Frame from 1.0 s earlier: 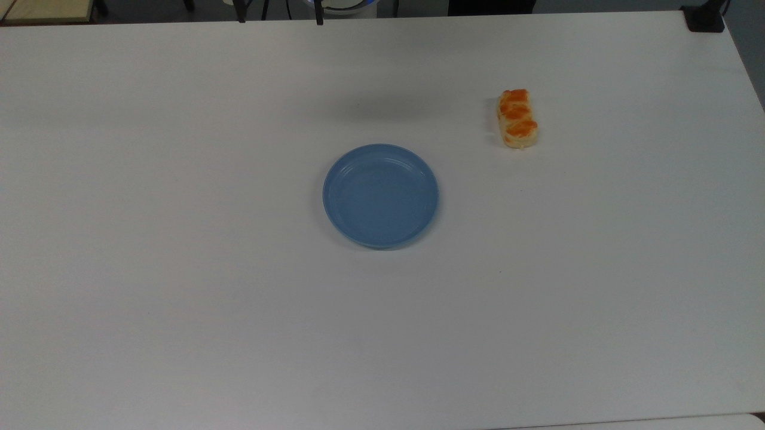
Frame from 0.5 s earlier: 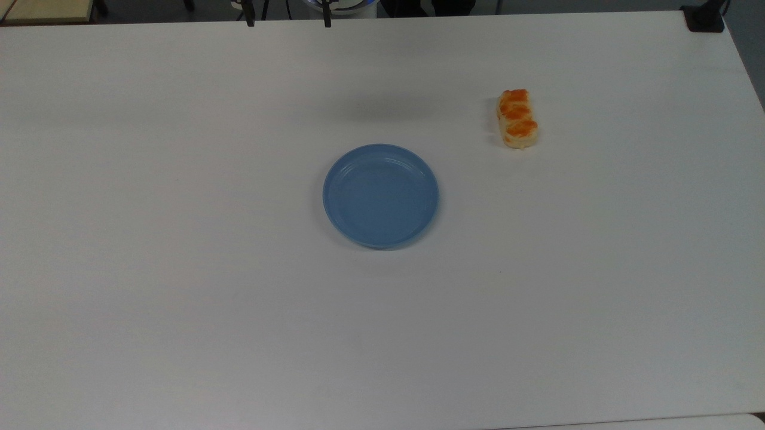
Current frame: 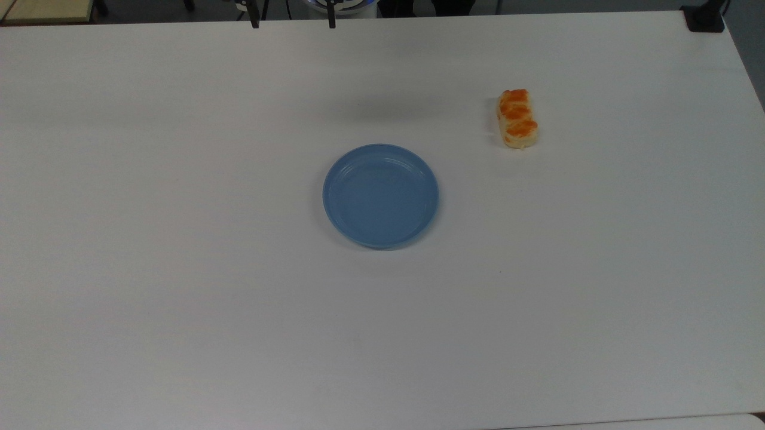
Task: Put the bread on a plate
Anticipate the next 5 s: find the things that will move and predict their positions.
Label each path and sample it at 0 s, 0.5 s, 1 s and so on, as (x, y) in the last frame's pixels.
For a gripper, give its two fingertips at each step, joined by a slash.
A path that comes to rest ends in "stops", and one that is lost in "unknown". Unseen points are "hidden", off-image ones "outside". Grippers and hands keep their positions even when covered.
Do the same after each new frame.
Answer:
gripper: (259, 23)/(329, 24) (272, 25)/(341, 25) (273, 24)/(341, 24) (319, 19)/(384, 16) (434, 36)/(494, 37) (476, 47)/(528, 43) (492, 75)/(542, 72) (497, 101)/(543, 101) (497, 105)/(542, 105) (504, 111)/(529, 111) (511, 113)/(530, 113)

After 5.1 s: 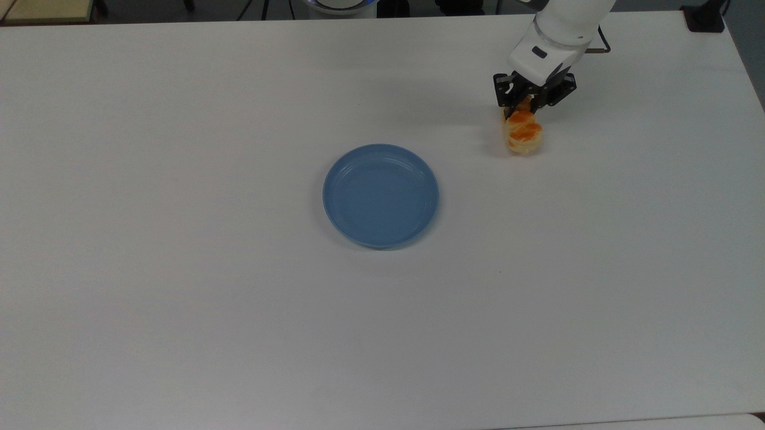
bread loaf: (521, 123) (493, 142) (417, 149) (375, 152) (374, 171) (379, 183) (391, 192) stops
gripper: (511, 114)/(530, 114) (479, 133)/(500, 135) (391, 142)/(413, 146) (362, 135)/(383, 140) (366, 157)/(384, 160) (371, 168)/(388, 172) (384, 179)/(401, 182) (368, 171)/(418, 183) (316, 103)/(373, 123) (232, 14)/(304, 21) (216, 33)/(288, 40)

